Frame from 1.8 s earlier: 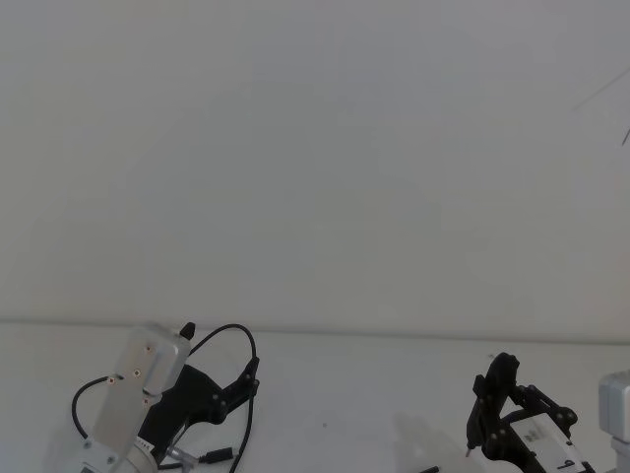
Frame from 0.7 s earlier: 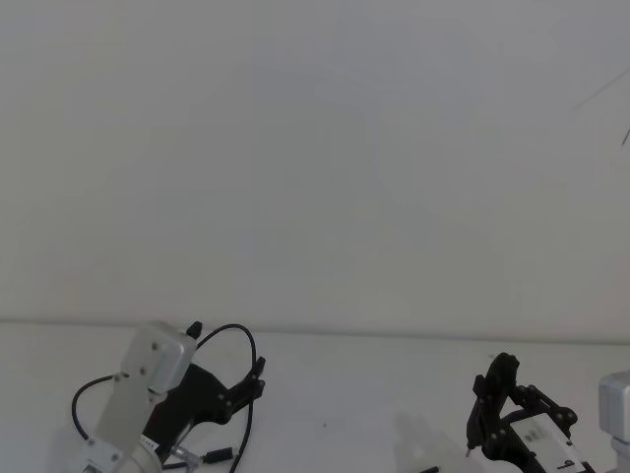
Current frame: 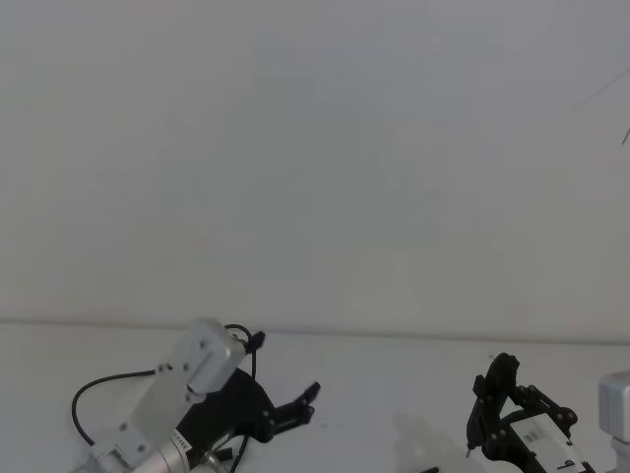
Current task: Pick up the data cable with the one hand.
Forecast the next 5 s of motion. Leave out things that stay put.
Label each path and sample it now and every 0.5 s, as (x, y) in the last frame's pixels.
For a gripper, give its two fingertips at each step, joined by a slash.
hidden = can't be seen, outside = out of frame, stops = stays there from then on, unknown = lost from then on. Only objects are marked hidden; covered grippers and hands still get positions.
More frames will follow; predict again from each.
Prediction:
left gripper: (263, 333)/(318, 383) (310, 359)/(353, 428) (337, 387)/(363, 469) (341, 406)/(364, 471) (348, 424)/(369, 471) (367, 434)/(387, 471) (380, 436)/(401, 471) (388, 436)/(408, 471) (390, 434)/(411, 471) (392, 434)/(414, 471) (397, 442)/(413, 471)

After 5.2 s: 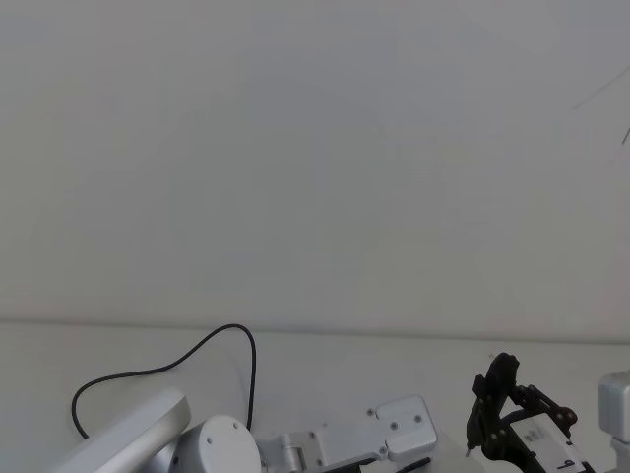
black electric screwdriver: (491, 401) (491, 401) (496, 396) (512, 383) (536, 370) (547, 368) (537, 366) (525, 368) stops
left gripper: (400, 448)/(411, 471) (403, 465)/(407, 471) (405, 467)/(407, 471) (405, 459)/(407, 465) (401, 452)/(403, 459) (402, 448)/(404, 456) (402, 446)/(404, 454) (402, 446)/(404, 454) (402, 446)/(404, 454) (401, 443)/(405, 456) (400, 437)/(408, 459)
right gripper: (479, 377)/(503, 379) (479, 377)/(503, 379) (485, 372)/(509, 375) (502, 358)/(526, 365) (529, 344)/(552, 355) (541, 340)/(562, 353) (532, 337)/(554, 351) (520, 340)/(543, 353) stops

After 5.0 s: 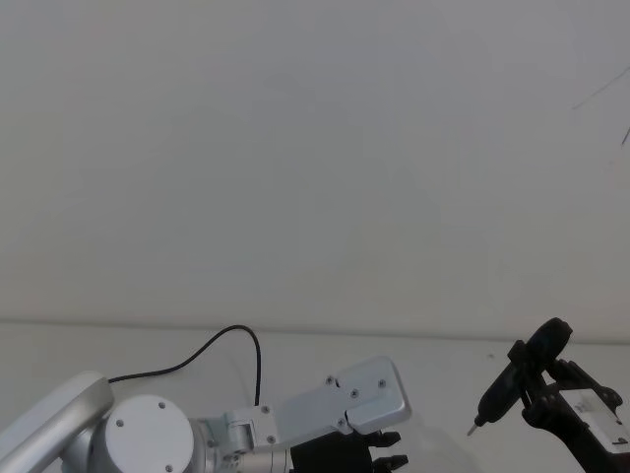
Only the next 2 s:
black electric screwdriver: (523, 372) (511, 382) (497, 395) (491, 401) (491, 401)
left gripper: (400, 437)/(408, 459) (378, 404)/(401, 452) (349, 371)/(389, 438) (293, 341)/(344, 397) (239, 326)/(298, 371)
right gripper: (517, 343)/(539, 356) (503, 356)/(526, 364) (486, 371)/(510, 375) (479, 377)/(503, 379) (479, 377)/(503, 379)

